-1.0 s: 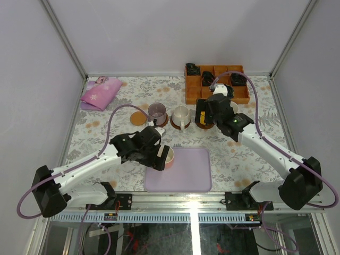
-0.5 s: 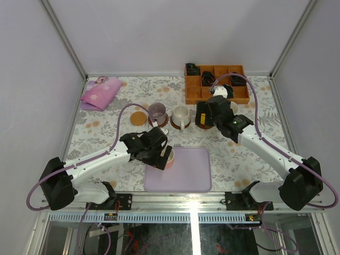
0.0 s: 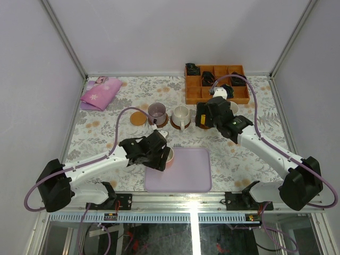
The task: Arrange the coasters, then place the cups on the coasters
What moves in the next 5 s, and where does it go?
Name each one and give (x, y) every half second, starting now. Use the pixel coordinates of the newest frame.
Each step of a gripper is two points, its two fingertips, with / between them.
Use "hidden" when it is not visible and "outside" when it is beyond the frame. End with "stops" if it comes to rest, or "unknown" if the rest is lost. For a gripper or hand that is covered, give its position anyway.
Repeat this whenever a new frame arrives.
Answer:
pink cup: (166, 158) (164, 155) (163, 150) hidden hidden (134, 110) (137, 112) (137, 114) (135, 115) stops
robot's left gripper: (153, 163)/(164, 167) (155, 165)/(157, 166) (156, 162)/(157, 163) (151, 138)/(152, 138) (128, 119)/(130, 119) (132, 119)/(134, 119) (135, 120)/(137, 120) (134, 123)/(135, 123) (132, 125)/(133, 125) (132, 126)/(133, 126) (129, 126)/(137, 125)
robot's right gripper: (198, 118)/(216, 117) (198, 120)/(216, 119) (198, 121)/(217, 120) (199, 120)/(217, 119) (199, 106)/(218, 106) (201, 103)/(221, 103) (201, 104)/(221, 104) (200, 106)/(219, 106) stops

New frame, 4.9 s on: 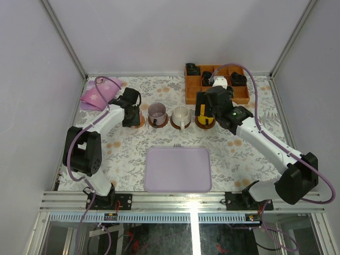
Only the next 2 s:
robot's left gripper: (130, 126)/(135, 126) (123, 123)/(141, 121) (111, 107)/(130, 102) (90, 116)/(107, 106) (79, 120)/(96, 108)
robot's right gripper: (198, 108)/(217, 107) (197, 108)/(216, 107) (219, 96)/(238, 100) (263, 99)/(281, 110) (271, 102)/(287, 115)

